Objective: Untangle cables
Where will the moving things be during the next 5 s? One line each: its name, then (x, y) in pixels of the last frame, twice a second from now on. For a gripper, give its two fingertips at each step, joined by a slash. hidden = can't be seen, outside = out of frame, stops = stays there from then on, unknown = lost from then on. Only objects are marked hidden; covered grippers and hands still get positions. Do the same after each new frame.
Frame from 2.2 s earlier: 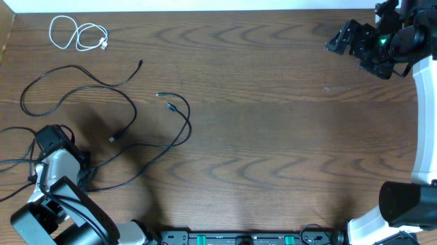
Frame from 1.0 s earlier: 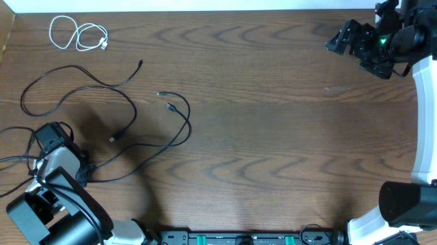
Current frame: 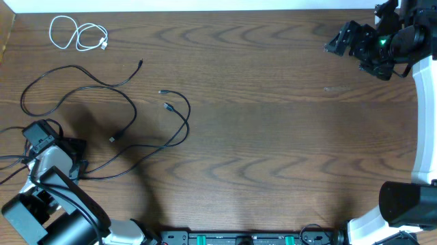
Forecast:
robot's left gripper: (69, 177)/(76, 150) (65, 145)/(73, 118) (153, 116)/(177, 108) (169, 117)/(184, 115) (173, 112)/(183, 108) (177, 110)/(178, 109) (177, 98)/(178, 98) (170, 112)/(181, 109) (168, 129)/(183, 129) (171, 129)/(185, 133) (176, 131)/(188, 137)
robot's right gripper: (328, 46)/(359, 64) (328, 46)/(359, 64) (314, 47)/(346, 63) stops

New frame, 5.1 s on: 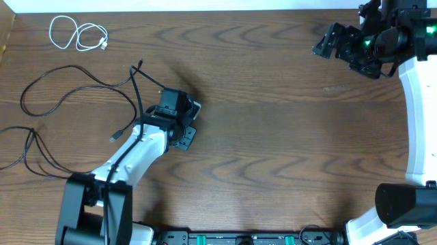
robot's left gripper: (176, 131)/(188, 137) (179, 132)/(186, 136) (180, 129)/(185, 131) (181, 132)/(183, 132) (183, 120)/(184, 121) (185, 115)/(186, 115) (183, 115)/(201, 118) (172, 103)/(202, 108) (158, 111)/(194, 117) (143, 125)/(181, 131) (141, 145)/(179, 150)
robot's right gripper: (315, 49)/(348, 64) (315, 49)/(348, 65) (315, 50)/(348, 65) (315, 50)/(348, 65) (315, 50)/(348, 65) (316, 50)/(349, 65) (316, 51)/(350, 66) (315, 54)/(347, 69) (314, 72)/(348, 84) (301, 109)/(344, 107) (320, 142)/(367, 141)

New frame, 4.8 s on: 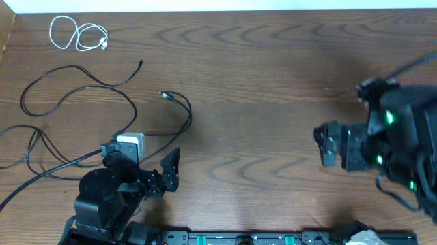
robot's right gripper: (315, 129)/(364, 125) (324, 146)/(369, 147) (324, 146)/(369, 148) (327, 154)/(373, 156) (349, 131)/(393, 138) (357, 135)/(401, 142) (342, 129)/(383, 132) (336, 134)/(375, 137) stops

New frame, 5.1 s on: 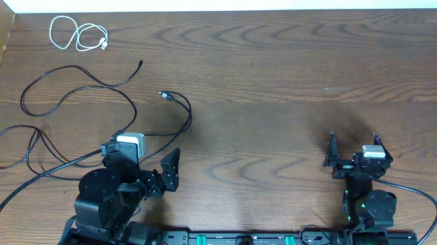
robot's left gripper: (141, 145)/(179, 150) (141, 145)/(179, 150) (141, 145)/(179, 150) (141, 151)/(179, 156) (129, 138)/(166, 140) (128, 133)/(166, 137) (127, 130)/(164, 133) (130, 133)/(166, 136) (124, 139)/(160, 137) stops

